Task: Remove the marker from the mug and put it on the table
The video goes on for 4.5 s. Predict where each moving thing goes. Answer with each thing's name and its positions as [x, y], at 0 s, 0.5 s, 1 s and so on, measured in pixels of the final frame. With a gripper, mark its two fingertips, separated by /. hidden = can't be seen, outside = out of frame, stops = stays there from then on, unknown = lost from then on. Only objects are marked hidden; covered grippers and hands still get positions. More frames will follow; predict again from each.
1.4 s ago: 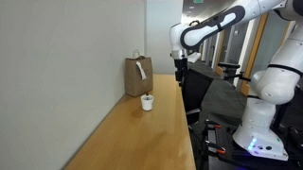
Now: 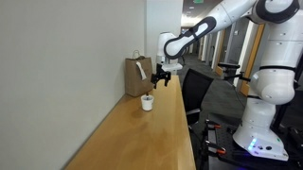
black and white marker: [147, 101] [147, 101] [147, 101] [147, 100] [147, 98] [147, 96] [146, 94] [144, 106] [142, 119] [139, 123]
gripper: [165, 86]/[155, 88] [154, 92]/[146, 94] [151, 95]/[143, 96] [149, 98]/[143, 98] [147, 99]/[145, 99] [147, 96]/[145, 96] [147, 87]/[145, 87] [142, 101]/[140, 102] [140, 117]/[138, 119] [136, 115]/[134, 119]

